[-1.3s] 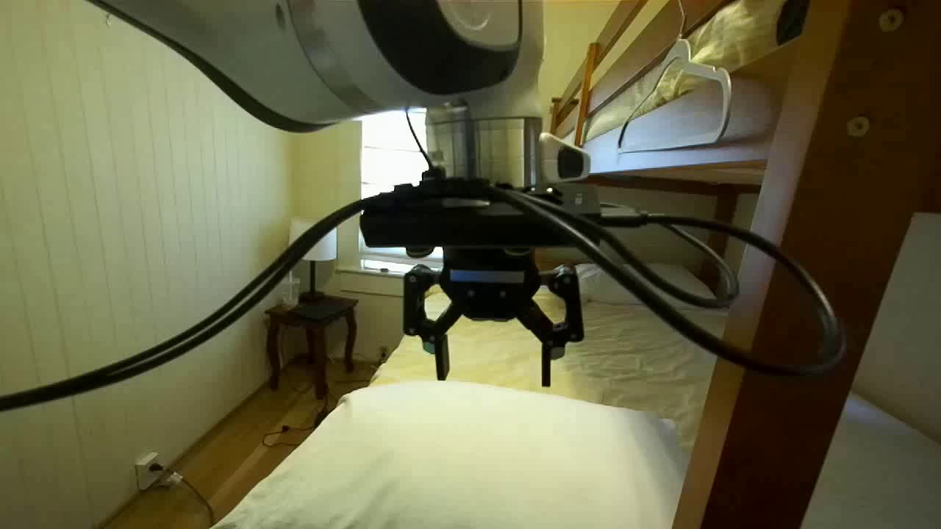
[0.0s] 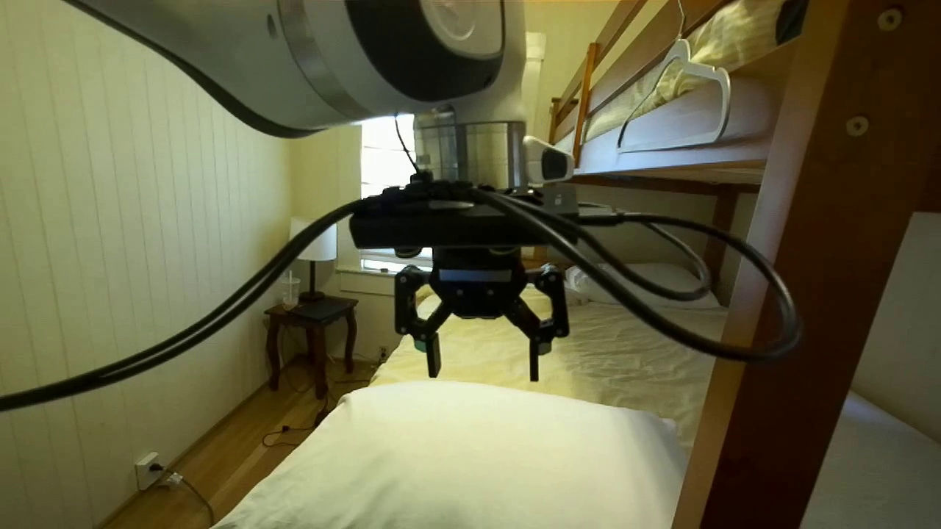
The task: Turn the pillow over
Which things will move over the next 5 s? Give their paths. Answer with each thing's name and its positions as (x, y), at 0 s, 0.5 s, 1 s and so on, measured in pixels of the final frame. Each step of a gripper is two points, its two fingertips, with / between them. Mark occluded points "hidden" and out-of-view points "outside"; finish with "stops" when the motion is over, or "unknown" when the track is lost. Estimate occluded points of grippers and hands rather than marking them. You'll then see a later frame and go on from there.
white pillow: (468, 473) (468, 473) (468, 473) (468, 473) (468, 473) (468, 473) (468, 473) (468, 474) (468, 474) (461, 464) (448, 451)
gripper: (535, 374)/(445, 371) (442, 371)/(375, 378) (385, 390)/(326, 397) (381, 391)/(324, 399) (359, 389)/(312, 404) (365, 396)/(325, 413) (372, 414)/(335, 436) (374, 432)/(352, 447) (368, 438)/(364, 441) (352, 387)/(349, 389) (355, 335)/(352, 337)

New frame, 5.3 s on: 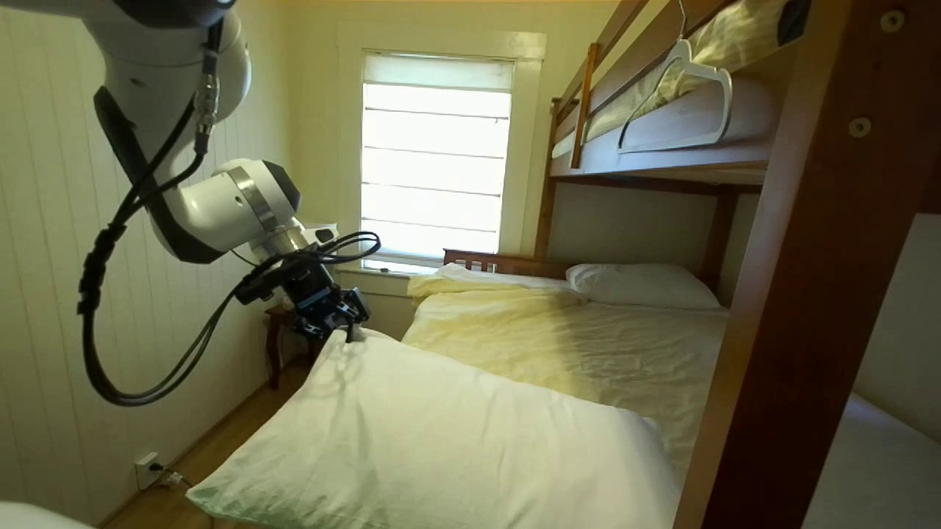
white pillow: (443, 448) (402, 419) (361, 390) (321, 342) (333, 296) (353, 293) (296, 289) (268, 276) (365, 287) (436, 296) (399, 298)
gripper: (353, 346)/(350, 348) (341, 317)/(338, 319) (301, 249)/(298, 251) (296, 172)/(293, 175) (368, 114)/(365, 117) (376, 115)/(373, 118) (329, 107)/(326, 111) (290, 54)/(287, 58) (414, 89)/(410, 91) (454, 129)/(450, 131) (427, 141)/(424, 143)

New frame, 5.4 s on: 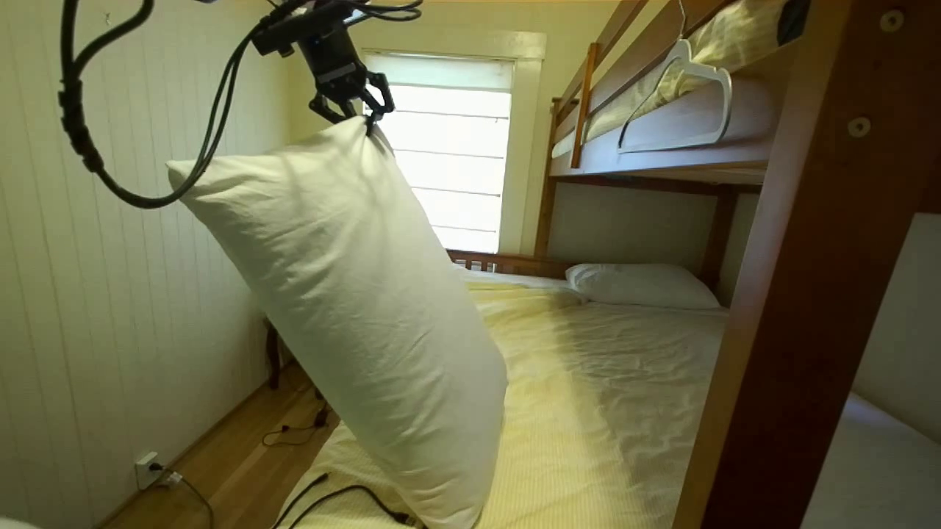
white pillow: (369, 307) (316, 297) (272, 292) (319, 302) (388, 320) (459, 364) (530, 408) (562, 453) stops
gripper: (374, 143)/(370, 145) (325, 134)/(321, 135) (291, 127)/(286, 128) (360, 143)/(356, 143) (463, 172)/(459, 171) (539, 196)/(530, 197) (575, 156)/(541, 170) (537, 214)/(490, 224) (522, 256)/(476, 260) (498, 290)/(456, 295) (466, 358)/(430, 362)

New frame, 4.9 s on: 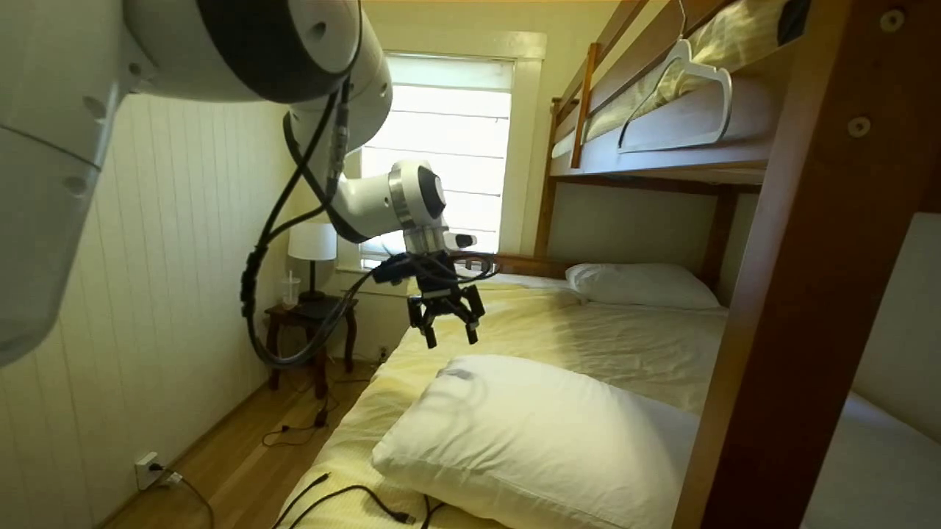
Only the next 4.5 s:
white pillow: (562, 453) (561, 453) (559, 453) (551, 452) (544, 452) (531, 450) (495, 446) (459, 442) (441, 447) (440, 448)
gripper: (472, 339)/(435, 344) (460, 379)/(425, 381) (458, 393)/(423, 398) (451, 414)/(431, 419) (443, 416)/(438, 417) (412, 408)/(407, 409) (372, 409)/(367, 410) (328, 386)/(322, 387) (315, 375)/(295, 377) (323, 260)/(279, 267)

